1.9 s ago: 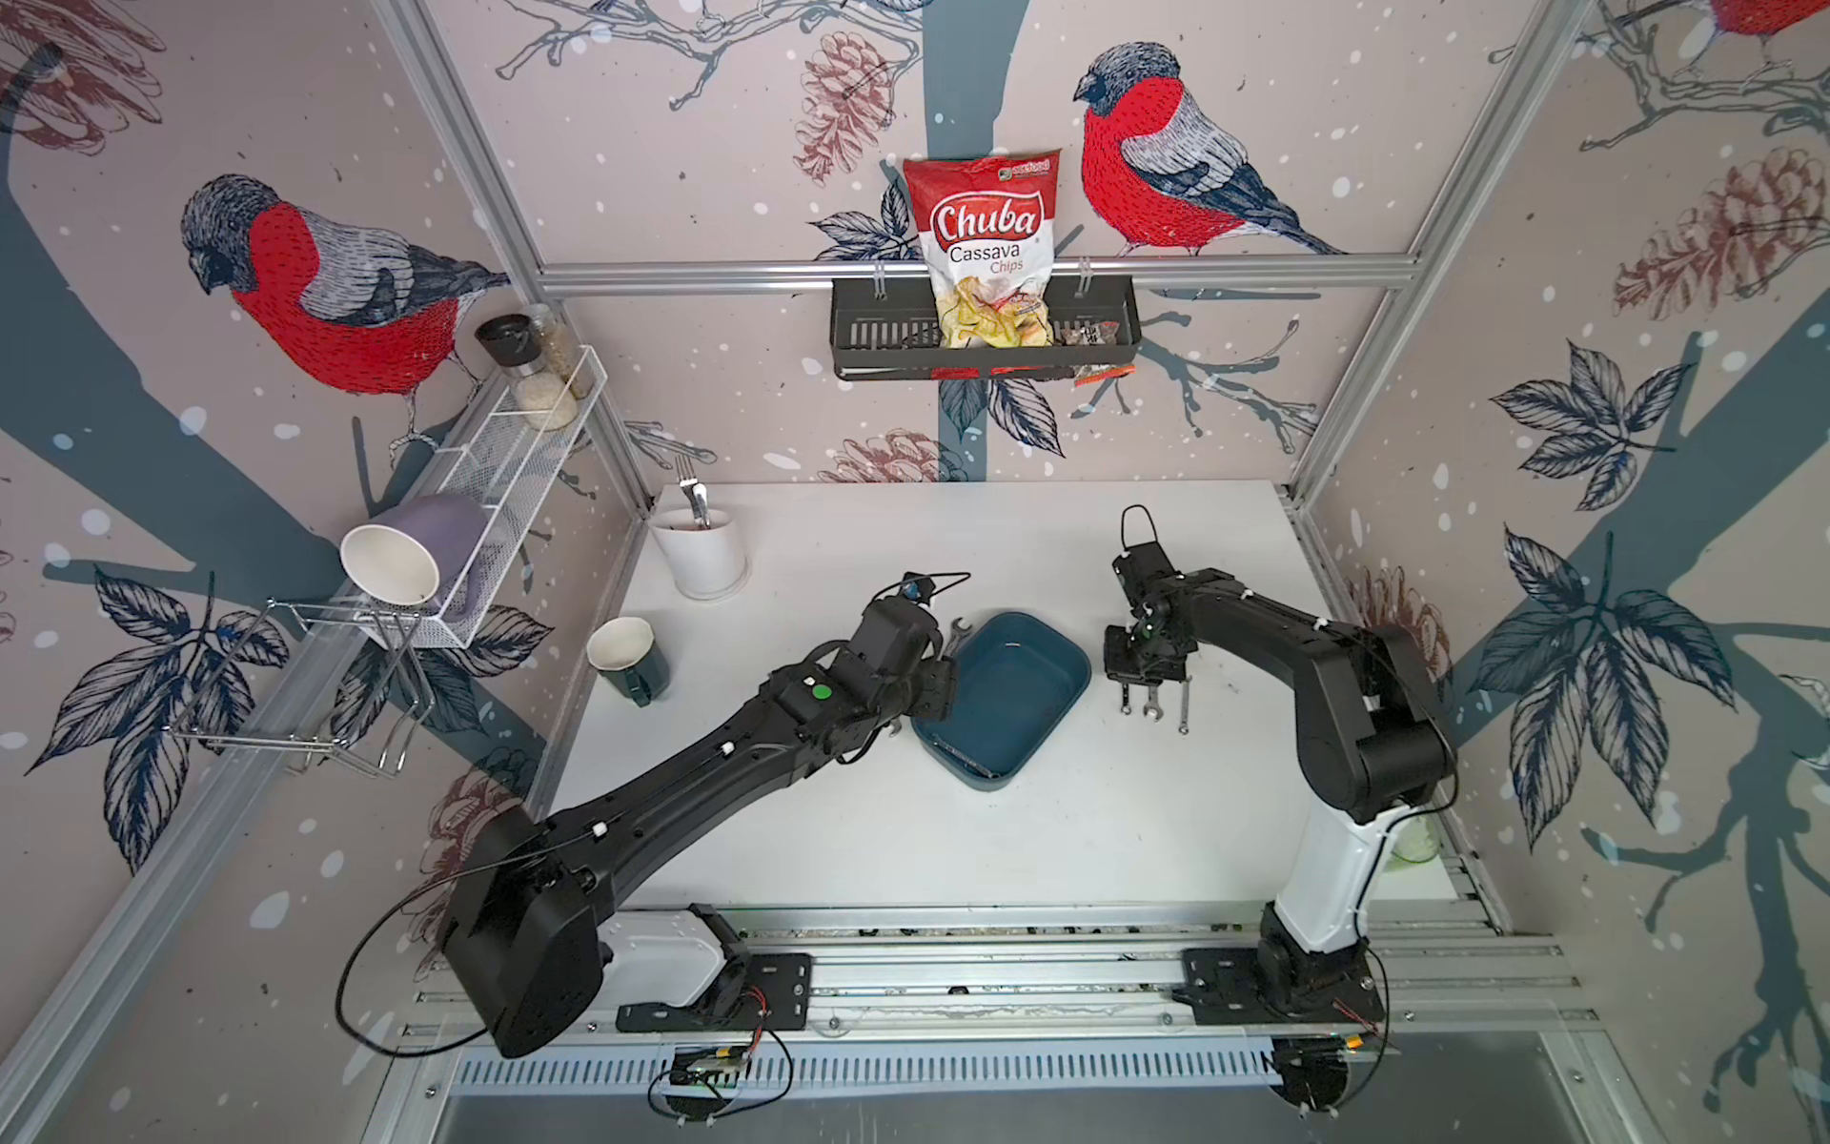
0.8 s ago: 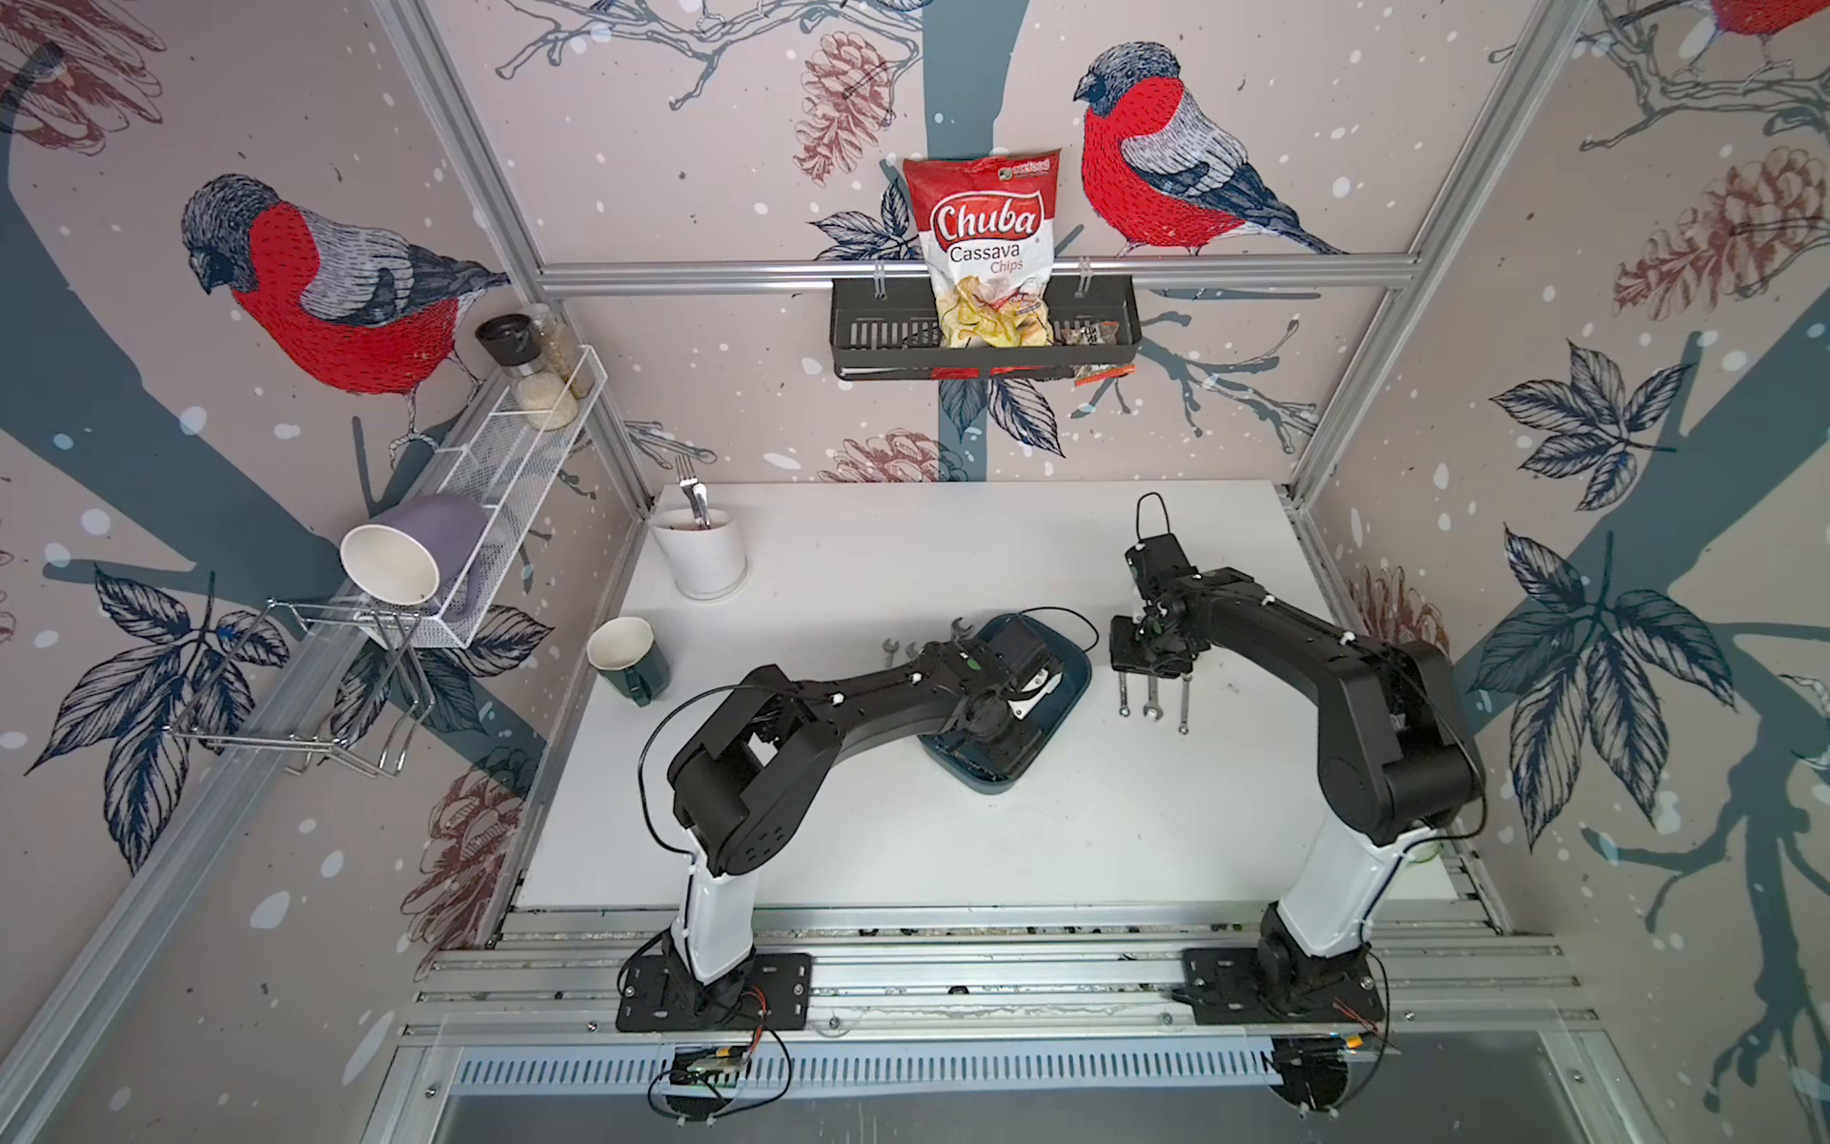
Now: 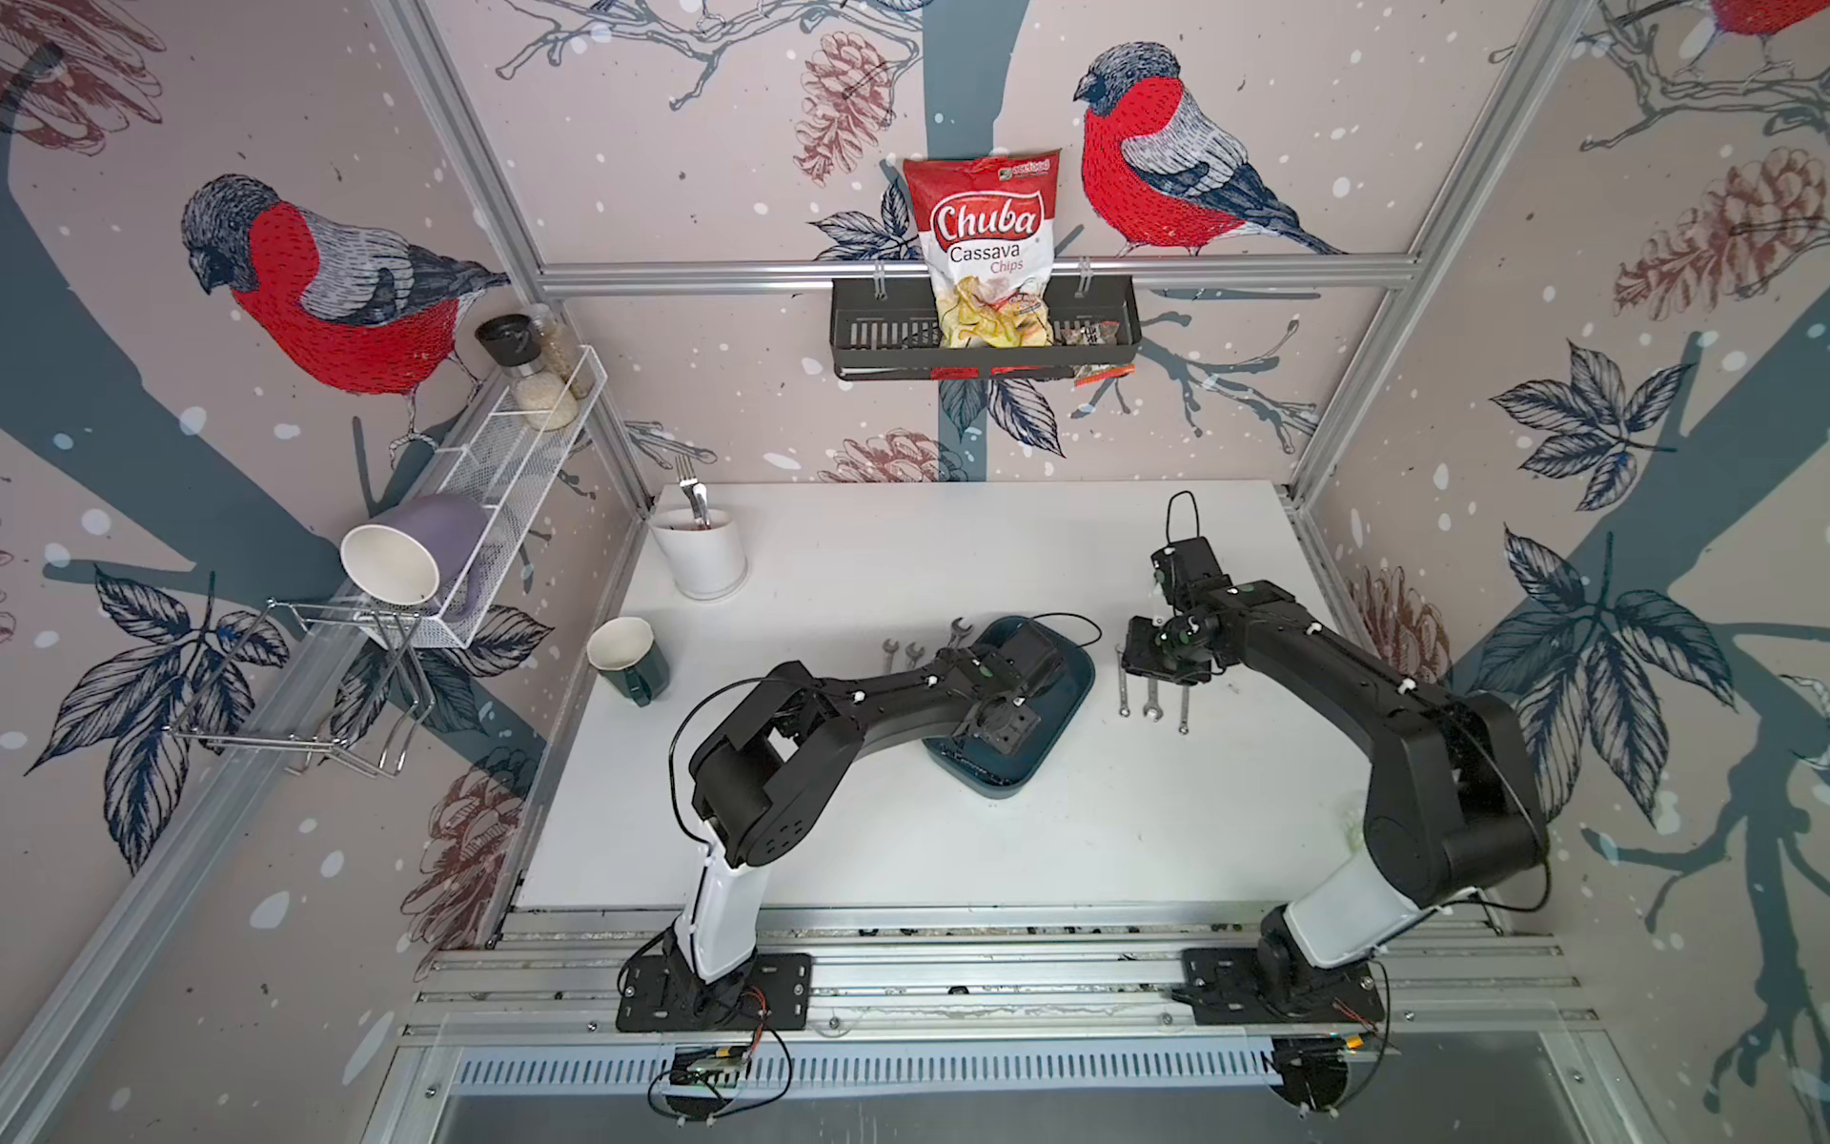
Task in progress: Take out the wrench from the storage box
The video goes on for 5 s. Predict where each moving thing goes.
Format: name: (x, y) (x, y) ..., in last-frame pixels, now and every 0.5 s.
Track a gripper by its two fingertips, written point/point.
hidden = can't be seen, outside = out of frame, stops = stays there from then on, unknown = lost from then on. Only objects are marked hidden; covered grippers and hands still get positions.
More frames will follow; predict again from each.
teal storage box: (1009, 704) (1007, 706) (1009, 706) (1022, 686) (1037, 662) (1042, 659) (1044, 670) (1022, 701) (1014, 723) stops
small silver wrench: (972, 766) (972, 769) (972, 767) (998, 752) (1025, 734) (1026, 730) (1020, 730) (989, 718) (973, 708) stops
left gripper: (1009, 746)/(1032, 721) (1005, 713)/(1023, 685) (984, 700)/(999, 671) (978, 686)/(986, 655) (984, 671)/(986, 644) (993, 671)/(996, 651) (994, 683)/(1000, 666) (964, 703)/(973, 684) (962, 720)/(973, 698) (952, 725)/(963, 695) (926, 722)/(937, 687)
right gripper: (1129, 672)/(1132, 629) (1105, 679)/(1108, 645) (1102, 679)/(1107, 647) (1119, 671)/(1127, 643) (1135, 662)/(1144, 639) (1136, 657)/(1144, 635) (1138, 653)/(1146, 633) (1136, 658)/(1145, 636) (1133, 661)/(1142, 638) (1064, 666)/(1067, 636) (996, 689)/(991, 659)

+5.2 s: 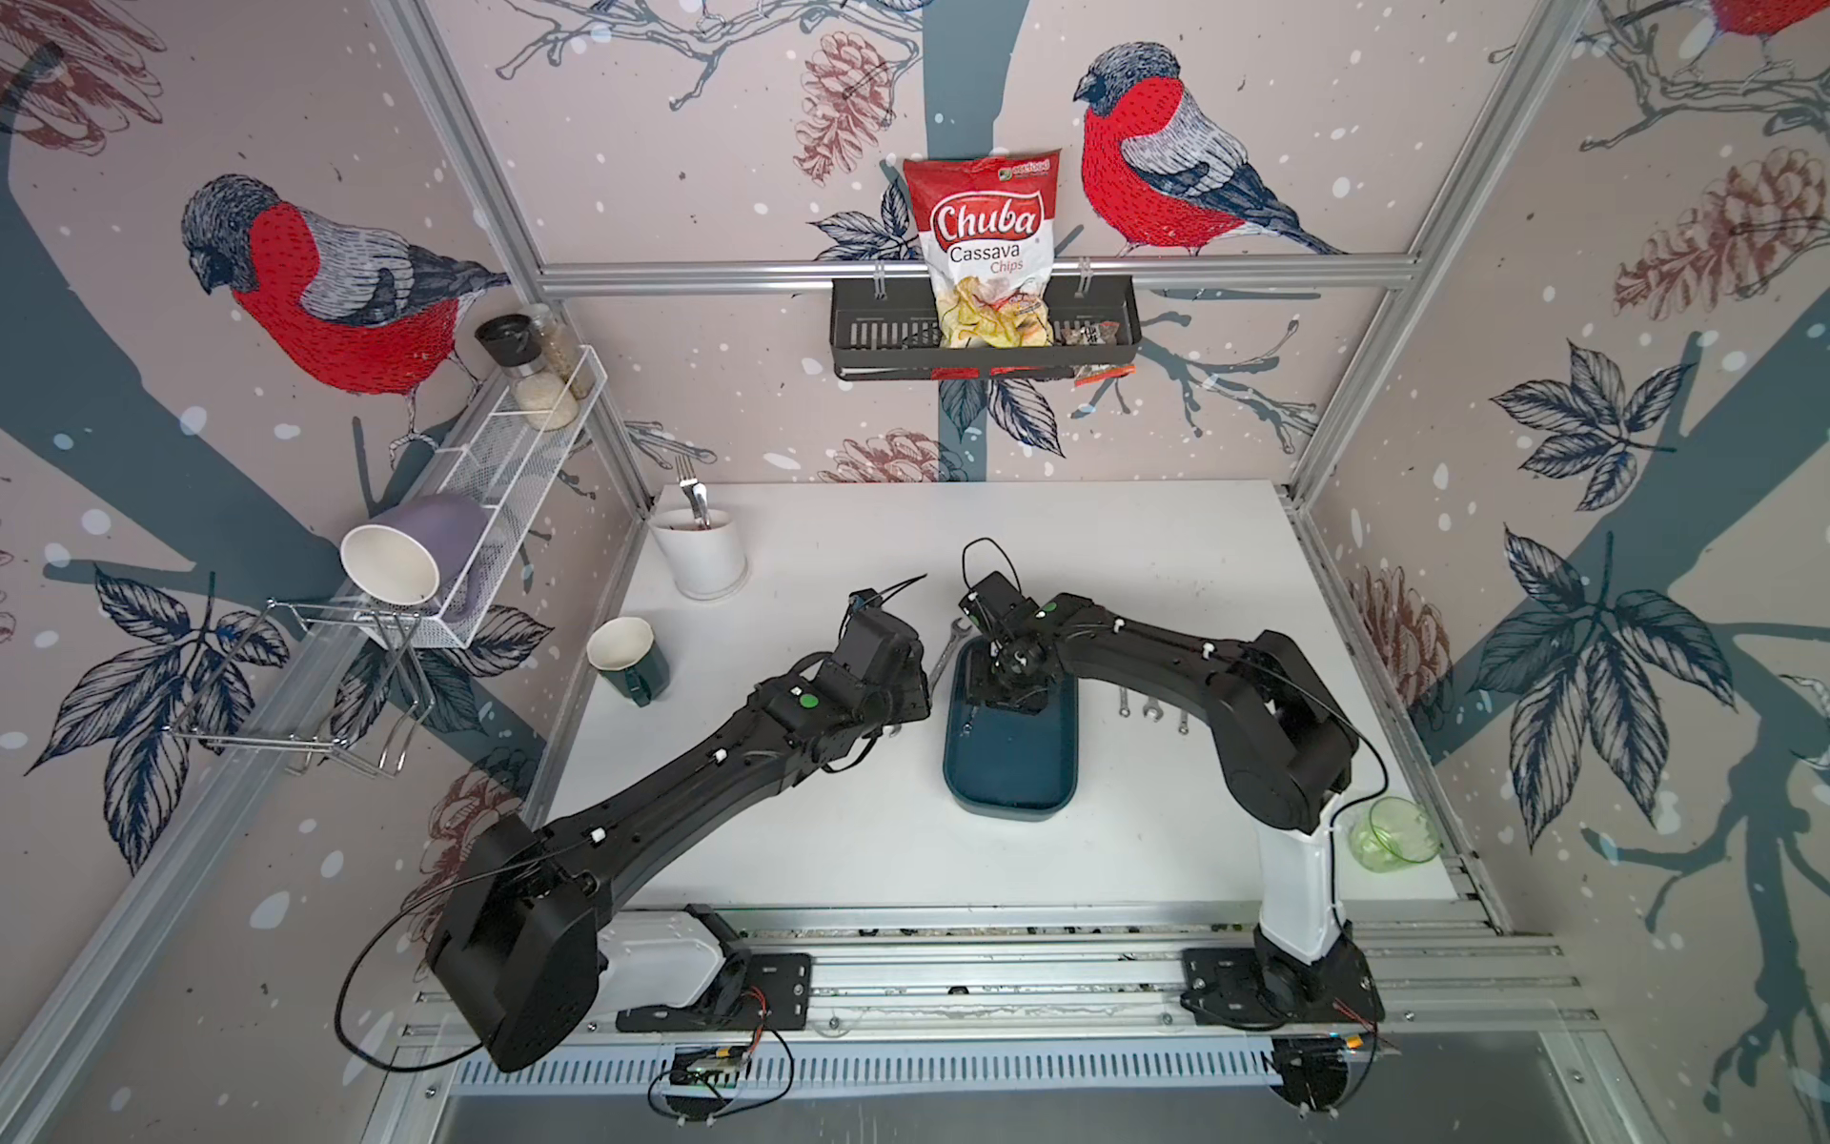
small silver wrench: (972, 706) (977, 704) (992, 704) (1003, 706) (1047, 660) (1118, 660) (1098, 675) stops
left gripper: (912, 718)/(924, 684) (894, 721)/(909, 684) (886, 721)/(904, 684) (884, 723)/(901, 686) (884, 724)/(901, 686) (884, 724)/(901, 686) (884, 723)/(901, 686) (848, 702)/(882, 668) (718, 644)/(814, 621) (658, 705)/(756, 666) (668, 677)/(760, 645)
right gripper: (975, 704)/(966, 678) (985, 701)/(971, 696) (995, 704)/(984, 701) (1009, 701)/(997, 701) (1052, 655)/(1040, 651) (1121, 654)/(1109, 649) (1101, 669)/(1089, 664) (1112, 664)/(1099, 651) (1145, 645)/(1146, 606) (1208, 678)/(1227, 641) (1204, 683)/(1227, 638)

